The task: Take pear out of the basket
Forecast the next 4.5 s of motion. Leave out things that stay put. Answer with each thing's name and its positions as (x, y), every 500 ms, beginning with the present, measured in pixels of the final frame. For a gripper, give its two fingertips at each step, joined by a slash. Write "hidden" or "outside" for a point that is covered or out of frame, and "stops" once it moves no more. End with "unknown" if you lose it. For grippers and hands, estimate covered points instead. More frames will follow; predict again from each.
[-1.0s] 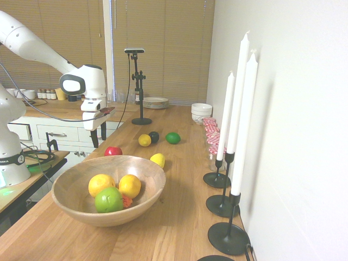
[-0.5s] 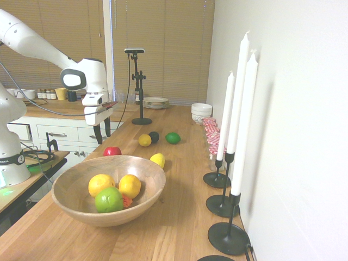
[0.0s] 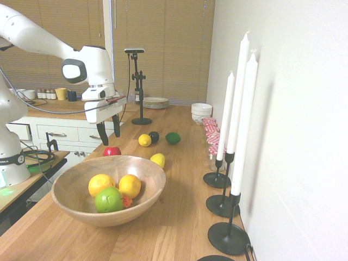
yellow pear: (129, 187) (129, 187) (129, 187) (129, 187) (129, 186) (129, 185) (134, 179) (147, 123) (150, 127) (151, 141)
orange: (102, 186) (102, 186) (102, 186) (102, 186) (102, 186) (102, 186) (102, 186) (109, 183) stops
robot gripper: (106, 146)/(118, 137) (107, 155)/(122, 145) (113, 171)/(129, 159) (117, 186)/(133, 171) (119, 194)/(134, 179) (123, 192)/(135, 179) (129, 184)/(140, 171) (144, 125)/(150, 116) (149, 128)/(152, 121) (151, 142)/(153, 135)

